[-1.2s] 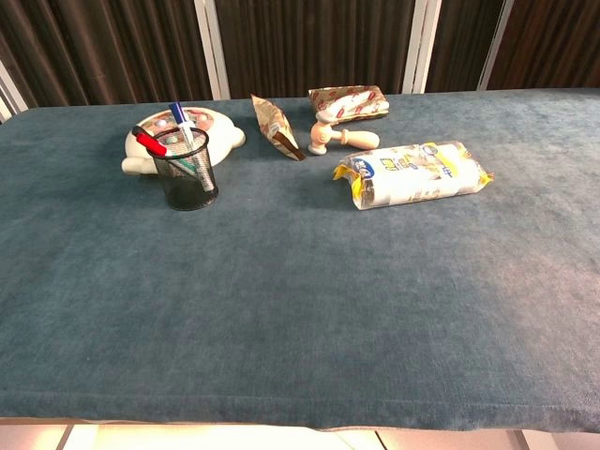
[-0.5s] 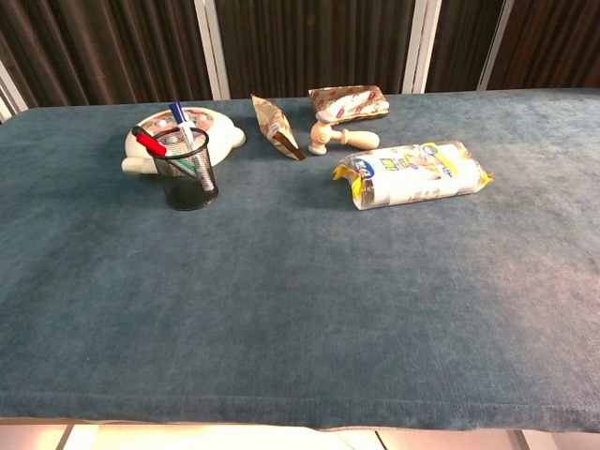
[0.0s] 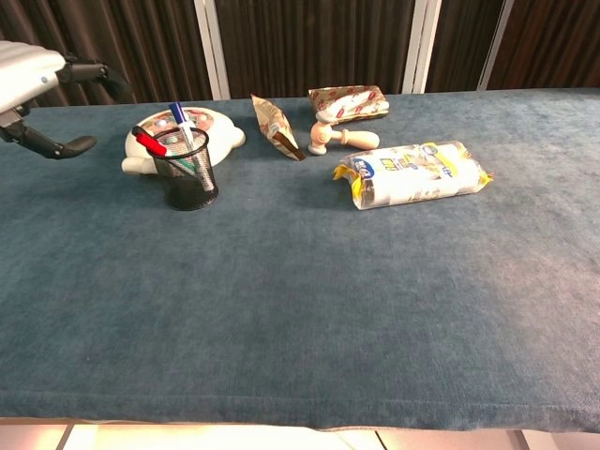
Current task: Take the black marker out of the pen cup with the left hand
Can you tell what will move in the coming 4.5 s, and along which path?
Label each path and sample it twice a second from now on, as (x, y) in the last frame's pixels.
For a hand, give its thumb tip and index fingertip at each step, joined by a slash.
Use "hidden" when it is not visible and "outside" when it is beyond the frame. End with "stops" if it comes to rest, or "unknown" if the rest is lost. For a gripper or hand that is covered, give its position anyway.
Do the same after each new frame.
black-capped white marker: (172, 160) (172, 160) (172, 161) (173, 161) (159, 152) (128, 121) (189, 147) (277, 183) (257, 190) (257, 195)
left robot hand: (96, 141)/(128, 98) (128, 146)/(155, 112) (137, 142)/(148, 126) (146, 137)/(138, 131) (128, 121)/(115, 117) (94, 78)/(78, 79) (165, 99)/(148, 100) (277, 136)/(270, 115) (265, 113)/(287, 24) outside

